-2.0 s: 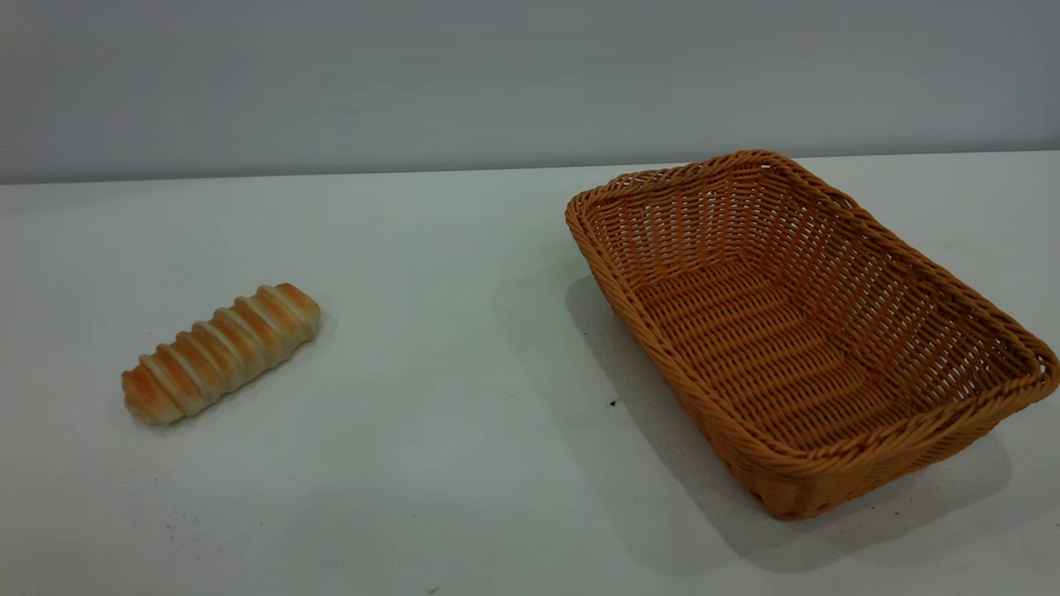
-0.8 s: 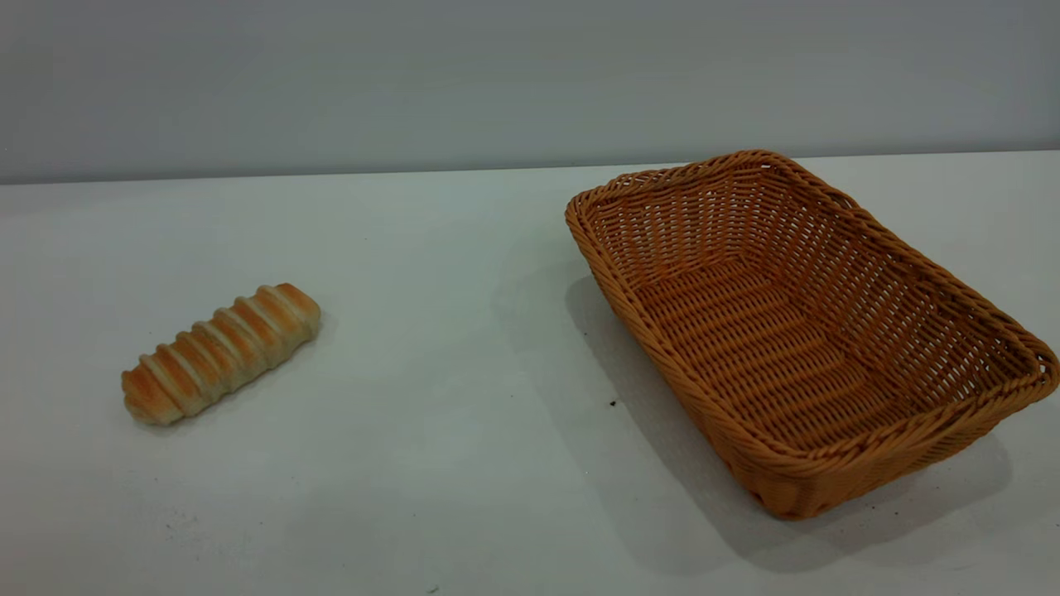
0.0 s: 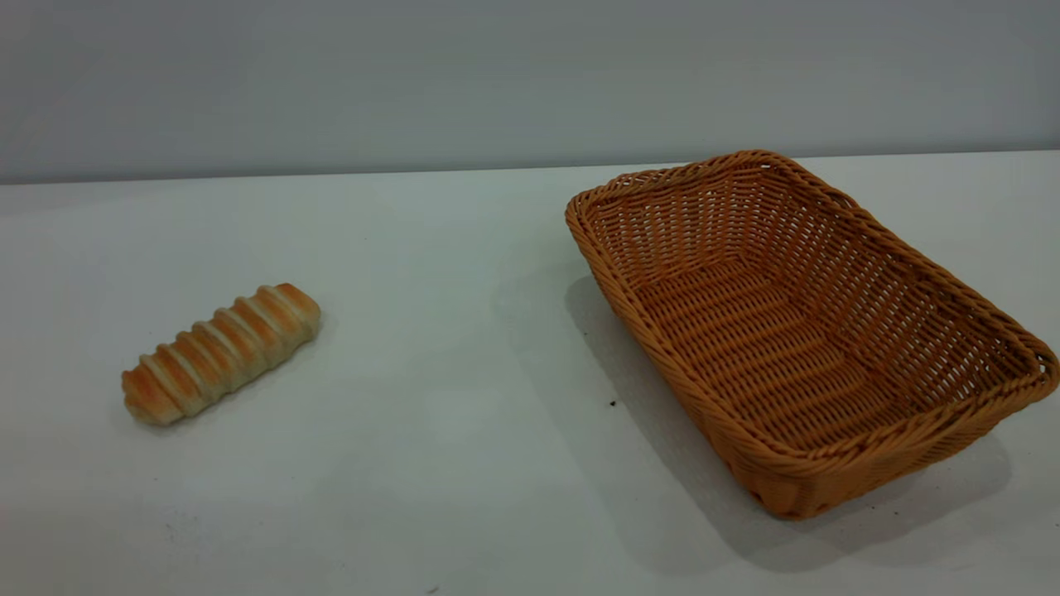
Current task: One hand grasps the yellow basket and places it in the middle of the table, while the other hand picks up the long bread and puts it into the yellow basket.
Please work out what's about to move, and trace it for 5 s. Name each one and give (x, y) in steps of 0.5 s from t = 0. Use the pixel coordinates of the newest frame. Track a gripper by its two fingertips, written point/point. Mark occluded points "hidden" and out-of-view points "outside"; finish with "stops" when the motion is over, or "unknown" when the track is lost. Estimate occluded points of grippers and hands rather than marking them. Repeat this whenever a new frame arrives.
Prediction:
woven yellow-brown basket: (802, 331) (802, 331) (802, 331) (802, 331) (802, 331) (800, 332) (742, 331) (626, 324) (540, 337) (500, 356) (499, 359)
robot's right gripper: outside outside (1018, 248)/outside (1012, 303)/outside (970, 363)/(1056, 415) (952, 408)/(1013, 446) (949, 400)/(969, 413) (898, 329)/(906, 333) (720, 276)/(728, 278) (670, 282)/(717, 289) (682, 198)/(748, 185)

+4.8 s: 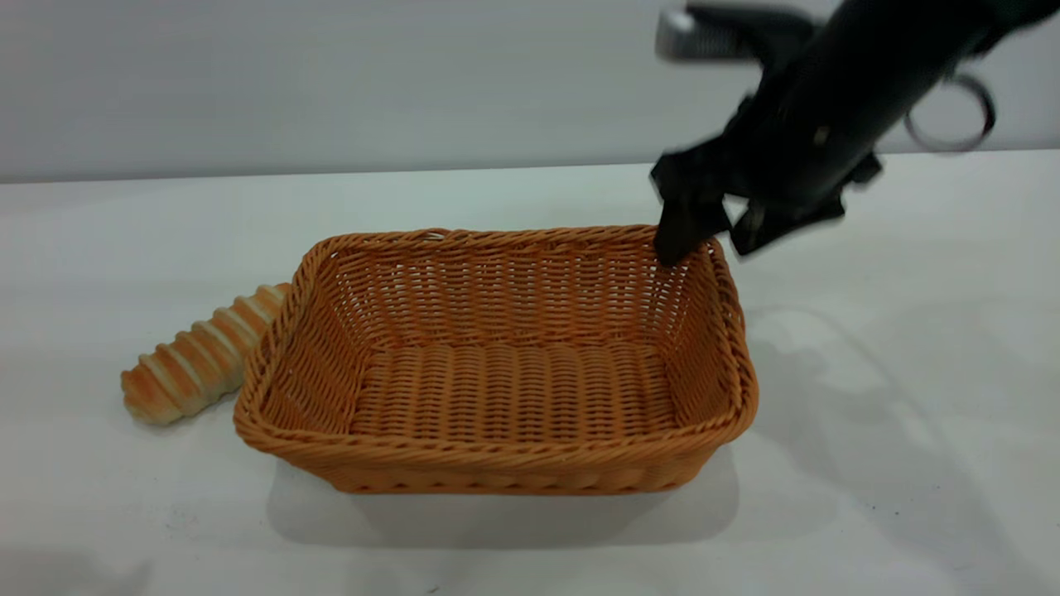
long striped bread: (220, 353) (220, 353) (220, 353) (219, 352) (221, 346) (283, 308) (385, 251) (413, 275) (428, 316) (442, 354) (442, 354)
robot's left gripper: outside outside/(48, 244) (99, 280)/(162, 295) (170, 322)/(223, 340) (198, 352)/(224, 362) (183, 232)/(191, 234) (349, 235)/(357, 237) (400, 253)/(437, 269) (352, 126)/(421, 153) outside outside
robot's right gripper: (665, 261)/(731, 256) (738, 172)/(806, 150) (842, 25)/(924, 11) outside outside outside outside outside outside outside outside

